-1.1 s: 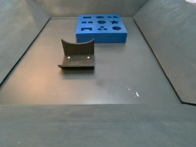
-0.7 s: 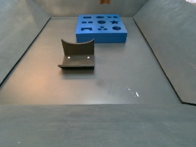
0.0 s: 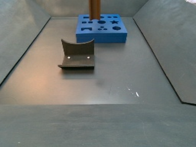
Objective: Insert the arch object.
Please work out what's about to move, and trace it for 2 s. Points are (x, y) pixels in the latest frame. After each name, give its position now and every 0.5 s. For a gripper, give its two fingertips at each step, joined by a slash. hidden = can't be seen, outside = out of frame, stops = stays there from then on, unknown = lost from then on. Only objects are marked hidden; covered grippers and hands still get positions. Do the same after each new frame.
brown arch peg: (95, 9) (90, 12) (86, 14) (84, 15) (83, 17)
robot gripper: outside outside (79, 4)/(92, 3) (76, 10)/(90, 9) (77, 15)/(90, 14)

